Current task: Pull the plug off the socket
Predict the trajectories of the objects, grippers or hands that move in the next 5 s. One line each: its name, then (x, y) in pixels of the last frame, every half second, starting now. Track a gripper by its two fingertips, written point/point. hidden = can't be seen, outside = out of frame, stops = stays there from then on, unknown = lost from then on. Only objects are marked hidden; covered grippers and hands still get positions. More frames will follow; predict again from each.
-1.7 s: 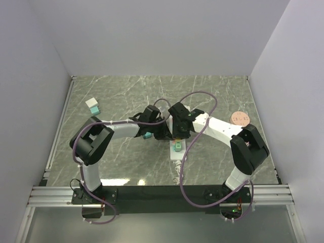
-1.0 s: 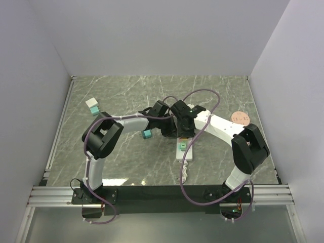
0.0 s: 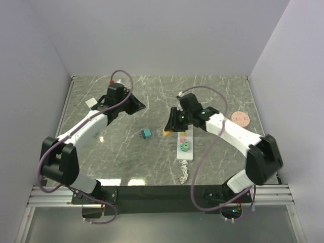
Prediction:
orange plug: (168, 132) (156, 137) (148, 141) stops
green plug: (186, 146) (186, 146) (186, 146) (186, 146) (186, 146) (185, 145) (184, 139) (179, 137) (160, 149) (153, 148) (154, 147)
robot's left gripper: (145, 107)/(145, 107) (136, 120)/(136, 120) (137, 120)/(137, 120) (160, 129)/(160, 129) (179, 133)/(179, 133) (184, 141)/(184, 141) (186, 141)/(186, 141) (176, 119)/(176, 119) (142, 111)/(142, 111) (132, 118)/(132, 118) (133, 120)/(133, 120)
robot's right gripper: (165, 130)/(169, 130) (148, 143)/(151, 144) (148, 135)/(158, 136) (175, 125)/(187, 126) (183, 145)/(190, 145) (182, 145)/(187, 145) (184, 131)/(188, 132) (177, 136)/(181, 137) (154, 149)/(157, 150) (146, 146)/(152, 148) (156, 134)/(168, 136)

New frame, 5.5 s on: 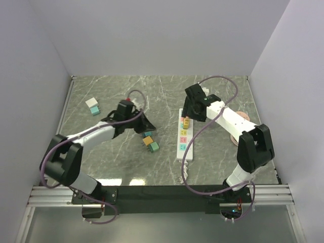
yellow plug: (186, 124) (186, 124) (186, 124) (187, 116) (194, 118) (167, 121) (153, 122) (148, 123) (150, 123) hidden (150, 123)
robot's left gripper: (155, 128)/(155, 128) (184, 138)/(184, 138) (186, 143)/(186, 143) (189, 142)/(189, 142) (183, 135)/(183, 135) (145, 107)/(145, 107) (136, 116)/(136, 116) (137, 118)/(137, 118) (158, 125)/(158, 125) (184, 136)/(184, 136) (187, 140)/(187, 140)
robot's right gripper: (185, 117)/(197, 120) (184, 121)/(193, 122) (185, 122)/(189, 123) (185, 112)/(190, 113) (193, 114)/(197, 116) (166, 118)/(170, 119) (144, 118)/(147, 119) (146, 122)/(155, 124) (168, 98)/(180, 100) (182, 105)/(192, 106) (184, 119)/(191, 119)

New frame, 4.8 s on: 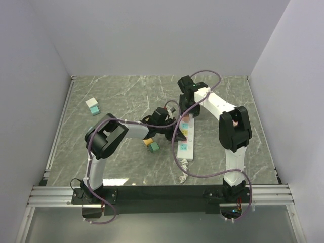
white power strip: (186, 135) (186, 135) (186, 134) (186, 134) (186, 134) (186, 134) (186, 134) (186, 134) (187, 134) (206, 135) (221, 140)
pink plug: (186, 116) (186, 116) (186, 108) (175, 105) (156, 109) (147, 111) (148, 111) (148, 111) (148, 111) hidden (148, 111)
robot's left gripper: (186, 139)/(186, 139) (188, 139)/(188, 139) (189, 139)/(189, 139) (177, 115)/(177, 115) (137, 109)/(137, 109) (133, 110)/(137, 107) (128, 113)/(138, 106) (131, 118)/(141, 113) (140, 125)/(148, 121) (160, 127)/(160, 127) (164, 141)/(164, 141)
robot's right gripper: (184, 117)/(193, 117) (185, 119)/(190, 119) (185, 107)/(190, 107) (172, 103)/(176, 105) (154, 110)/(157, 112) (144, 111)/(148, 113) (153, 99)/(165, 103) (177, 126)/(193, 127) (174, 133)/(190, 133) (197, 132)/(212, 135) (213, 133)/(227, 139)

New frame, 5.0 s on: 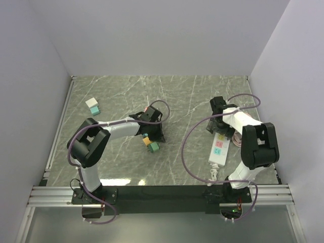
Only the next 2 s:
robot's left gripper: (164, 141)/(164, 141) (164, 128)/(164, 128) (158, 130)/(165, 129) (143, 118)/(158, 117) (133, 114)/(149, 113)
robot's right gripper: (213, 133)/(227, 139) (210, 133)/(224, 140) (199, 117)/(212, 122) (206, 120)/(220, 124) (216, 125)/(231, 131)

